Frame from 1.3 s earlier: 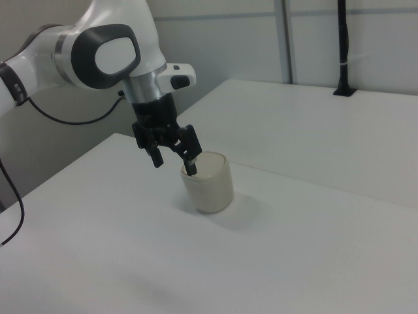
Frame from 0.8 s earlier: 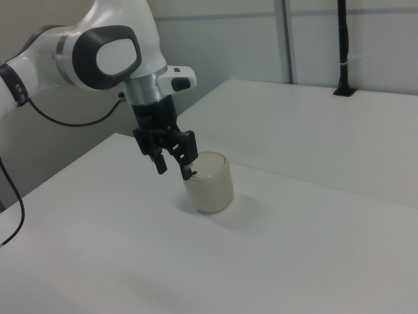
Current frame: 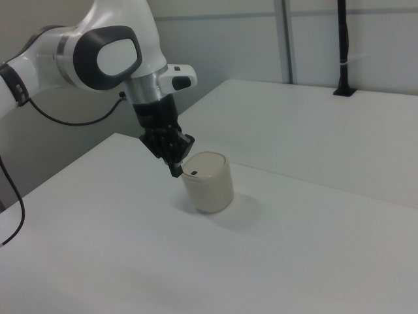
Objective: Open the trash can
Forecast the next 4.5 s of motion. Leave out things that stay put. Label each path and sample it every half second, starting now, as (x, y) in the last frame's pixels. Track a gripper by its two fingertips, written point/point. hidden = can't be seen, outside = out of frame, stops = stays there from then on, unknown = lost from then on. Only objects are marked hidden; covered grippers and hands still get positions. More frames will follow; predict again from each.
cream trash can lid: (204, 164) (204, 164) (204, 164) (204, 164) (204, 164) (206, 159) (209, 146) (210, 141) stops
gripper: (179, 175)/(179, 175) (188, 168)/(188, 168) (194, 167)/(194, 167) (204, 165)/(204, 165) (200, 168)/(200, 168) (198, 172)/(198, 172) (196, 162)/(196, 161) (182, 138)/(181, 138) (174, 145)/(173, 145) (172, 159)/(161, 156)

